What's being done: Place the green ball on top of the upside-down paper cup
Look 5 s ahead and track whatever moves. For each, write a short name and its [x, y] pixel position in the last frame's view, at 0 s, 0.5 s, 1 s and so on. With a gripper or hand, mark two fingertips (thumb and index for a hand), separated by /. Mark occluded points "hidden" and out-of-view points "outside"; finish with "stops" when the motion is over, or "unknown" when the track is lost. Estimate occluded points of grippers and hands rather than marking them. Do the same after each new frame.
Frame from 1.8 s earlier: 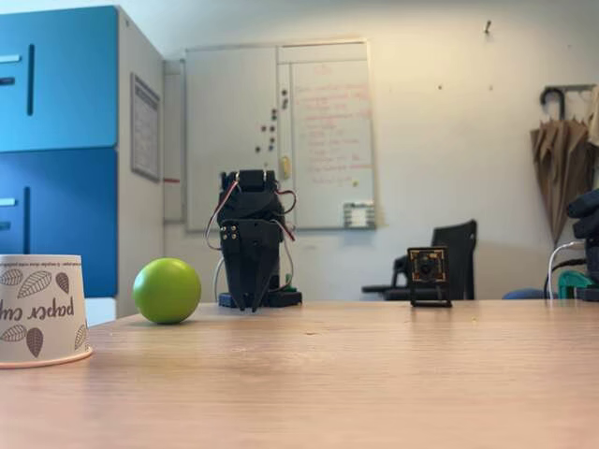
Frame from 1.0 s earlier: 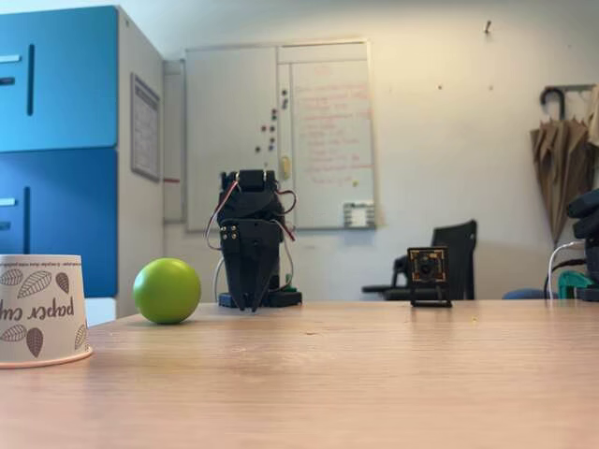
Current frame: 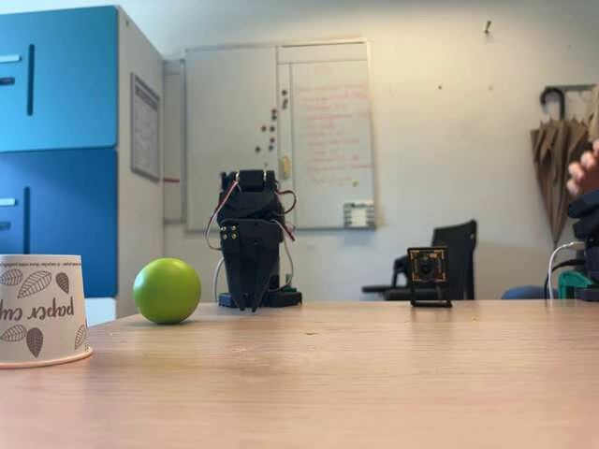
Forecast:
green ball: [167, 291] [167, 291] [167, 291] [167, 291] [167, 291] [167, 291] [167, 291] [167, 291] [165, 286] [162, 277] [156, 263]
human hand: [597, 147]/[587, 162] [597, 183]/[592, 196] [597, 183]/[592, 196] [597, 141]/[587, 142] [597, 86]/[595, 109] [597, 88]/[595, 109] [597, 85]/[596, 108] [597, 82]/[595, 104] [597, 83]/[595, 104] [597, 86]/[595, 107] [597, 90]/[595, 112]
gripper: [249, 309]/[249, 309] [249, 309]/[249, 309] [239, 279]/[239, 279] [225, 184]/[222, 184] [223, 196]/[195, 200] [224, 219]/[178, 224] [207, 261]/[161, 263] [189, 292]/[144, 292] [190, 305]/[155, 304] [176, 269]/[142, 272] [163, 130]/[124, 142]

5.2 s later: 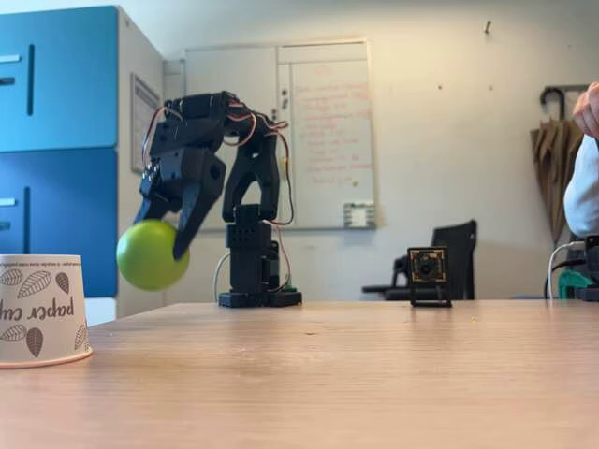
green ball: [153, 255] [121, 88] [41, 140] [45, 180] [50, 212] [49, 213] [54, 213] [56, 213] stops
white leaf-print paper cup: [37, 311] [37, 311] [39, 310] [45, 309] [51, 308] stops
human hand: [597, 92]/[595, 114] outside outside outside outside outside outside outside [597, 115]/[594, 140] [597, 173]/[588, 194] [596, 186]/[583, 206]
gripper: [156, 70]/[111, 85] [95, 88]/[40, 106] [51, 195]/outside [68, 228]/[20, 238] [75, 224]/[18, 236] [76, 212]/[11, 227] [104, 137]/[28, 160] [131, 105]/[88, 120] [207, 210]/[206, 210] [230, 292]/[230, 292] [241, 310]/[241, 310]

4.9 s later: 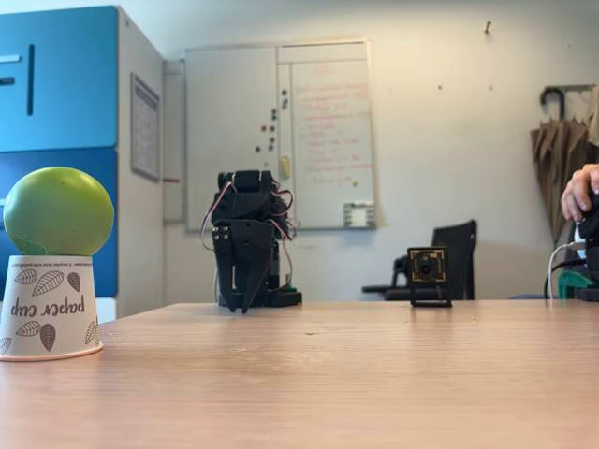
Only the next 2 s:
human hand: [597, 189]/[587, 212] [593, 172]/[569, 181] outside outside outside

